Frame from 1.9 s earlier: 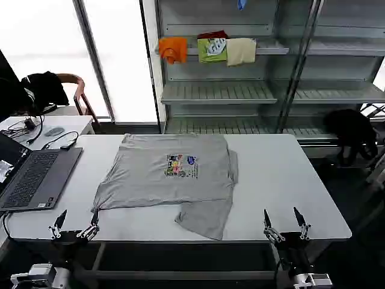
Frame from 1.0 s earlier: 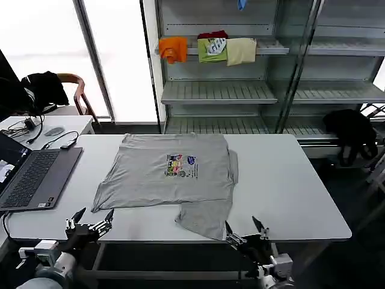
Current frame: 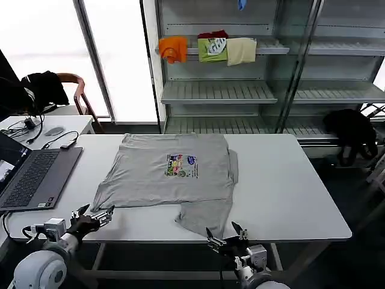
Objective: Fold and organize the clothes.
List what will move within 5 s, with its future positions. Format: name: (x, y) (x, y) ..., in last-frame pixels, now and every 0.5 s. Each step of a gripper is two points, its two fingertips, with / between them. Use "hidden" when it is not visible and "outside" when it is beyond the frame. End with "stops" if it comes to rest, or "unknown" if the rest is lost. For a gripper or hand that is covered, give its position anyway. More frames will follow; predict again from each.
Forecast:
gray printed T-shirt: (173, 176) (173, 176) (173, 176) (173, 176) (173, 176) (173, 173) (173, 166) (173, 161) stops
robot's left gripper: (92, 205)/(113, 205) (90, 203)/(110, 203) (95, 205)/(105, 205) (100, 208)/(101, 208) (101, 203)/(101, 203) (102, 190)/(102, 190) (107, 172)/(107, 172) (108, 159)/(108, 159) (109, 154)/(109, 154) (111, 154)/(112, 154) (111, 152)/(122, 152)
robot's right gripper: (207, 226)/(228, 220) (206, 227)/(227, 221) (208, 226)/(221, 222) (210, 226)/(216, 225) (213, 224)/(213, 224) (221, 206)/(221, 206) (227, 180)/(227, 180) (221, 158)/(221, 158) (218, 151)/(218, 151) (218, 147)/(218, 147) (214, 144)/(215, 144)

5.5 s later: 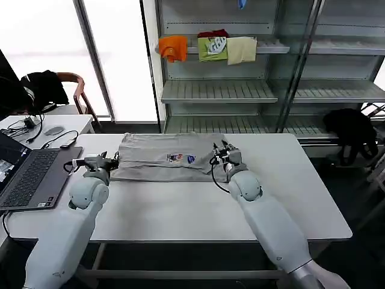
gray printed T-shirt: (173, 158) (173, 158) (173, 158) (173, 158) (173, 158) (173, 158) (173, 160) (175, 168) (177, 183) (177, 197) (177, 199)
robot's left gripper: (103, 152)/(123, 151) (104, 157)/(124, 158) (101, 168)/(120, 169) (100, 173)/(118, 172) (103, 173)/(115, 172) (108, 175)/(108, 175) (106, 173)/(106, 173) (99, 181)/(99, 181) (92, 208)/(93, 208) (77, 218)/(101, 217) (73, 207)/(100, 207)
robot's right gripper: (209, 144)/(226, 138) (217, 150)/(235, 144) (223, 169)/(241, 165) (221, 172)/(238, 169) (219, 173)/(236, 169) (226, 174)/(226, 174) (227, 174)/(227, 174) (237, 176)/(237, 176) (241, 196)/(241, 196) (233, 221)/(253, 213) (240, 224)/(261, 215)

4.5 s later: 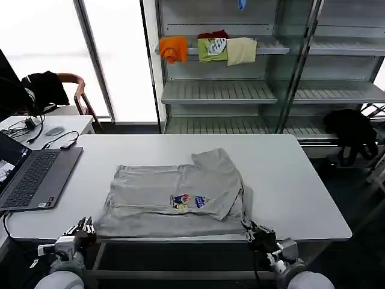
robot's left gripper: (76, 219)/(101, 217) (73, 206)/(100, 205) (91, 177)/(117, 179) (100, 155)/(121, 157) (102, 159)/(120, 161) (99, 163)/(116, 166) (106, 162)/(122, 166) (118, 167)/(119, 167) (121, 169)/(122, 169) (120, 161)/(120, 161) (117, 163)/(117, 163)
robot's right gripper: (233, 223)/(253, 214) (241, 223)/(262, 214) (249, 187)/(271, 180) (243, 143)/(261, 137) (228, 142)/(243, 135) (219, 150)/(232, 142) (215, 155)/(227, 146) (219, 155)/(219, 155) (220, 158)/(220, 158) (218, 154)/(218, 154) (217, 151)/(217, 151)

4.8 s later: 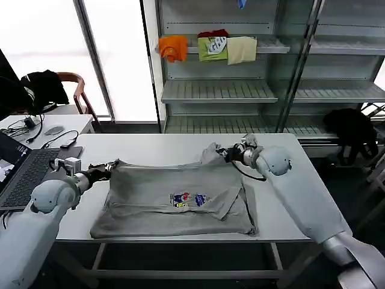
gray printed T-shirt: (177, 197) (177, 202) (176, 208) (177, 210) (178, 211) (178, 211) (178, 211) (178, 211) (178, 211) (181, 211) (162, 208)
robot's left gripper: (119, 162)/(119, 162) (117, 169)/(117, 169) (112, 181)/(112, 181) (114, 192)/(115, 192) (103, 197)/(124, 203) (101, 197)/(121, 205) (98, 195)/(120, 202) (97, 201)/(119, 202) (108, 206)/(110, 206) (117, 209)/(117, 209) (106, 197)/(106, 197)
robot's right gripper: (217, 150)/(217, 150) (223, 158)/(223, 158) (228, 176)/(228, 176) (227, 190)/(227, 190) (220, 208)/(234, 192) (234, 202)/(251, 190) (244, 185)/(266, 177) (260, 182)/(283, 177) (276, 182)/(300, 180) (280, 180)/(304, 178) (280, 178)/(303, 177)

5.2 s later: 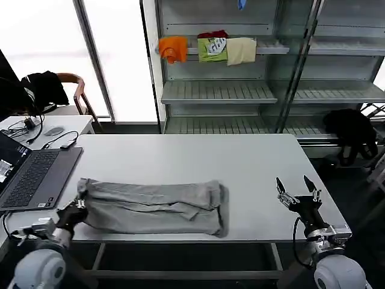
gray printed T-shirt: (153, 207) (145, 205) (137, 203) (144, 204) (147, 206) stops
robot's left gripper: (93, 193)/(93, 193) (53, 169)/(53, 169) (112, 171)/(112, 171) (151, 181)/(152, 182) (155, 184)/(175, 191) (166, 180)/(187, 189) (135, 175)/(156, 182) (104, 191)/(125, 193) (106, 199)/(125, 198) (120, 201)/(121, 201) (124, 202)/(124, 202)
robot's right gripper: (278, 177)/(302, 175) (277, 174)/(301, 172) (275, 172)/(299, 170) (270, 173)/(294, 171) (269, 174)/(292, 171) stops

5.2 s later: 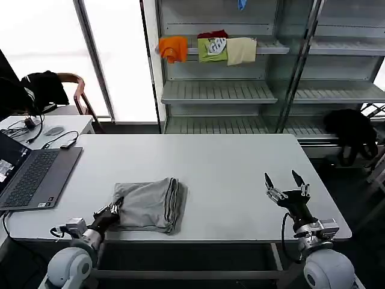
gray printed T-shirt: (146, 206) (107, 192) (70, 170) (108, 191) (124, 194) (130, 197) (131, 197) (131, 197) (131, 197) (150, 193) (174, 188)
robot's left gripper: (123, 200)/(123, 200) (90, 183)/(90, 183) (62, 142)/(62, 142) (130, 180)/(131, 180) (146, 175)/(165, 185) (155, 159)/(176, 171) (124, 153)/(148, 162) (114, 155)/(138, 163) (113, 155)/(137, 163) (112, 156)/(136, 164) (117, 158)/(140, 166)
robot's right gripper: (266, 172)/(290, 169) (265, 171)/(288, 168) (267, 169)/(290, 167) (265, 169)/(289, 166) (262, 168)/(286, 165) (248, 167)/(270, 163) (199, 176)/(218, 170) (165, 196)/(181, 189) (163, 197)/(163, 197) (169, 189)/(169, 189) (204, 183)/(222, 178)

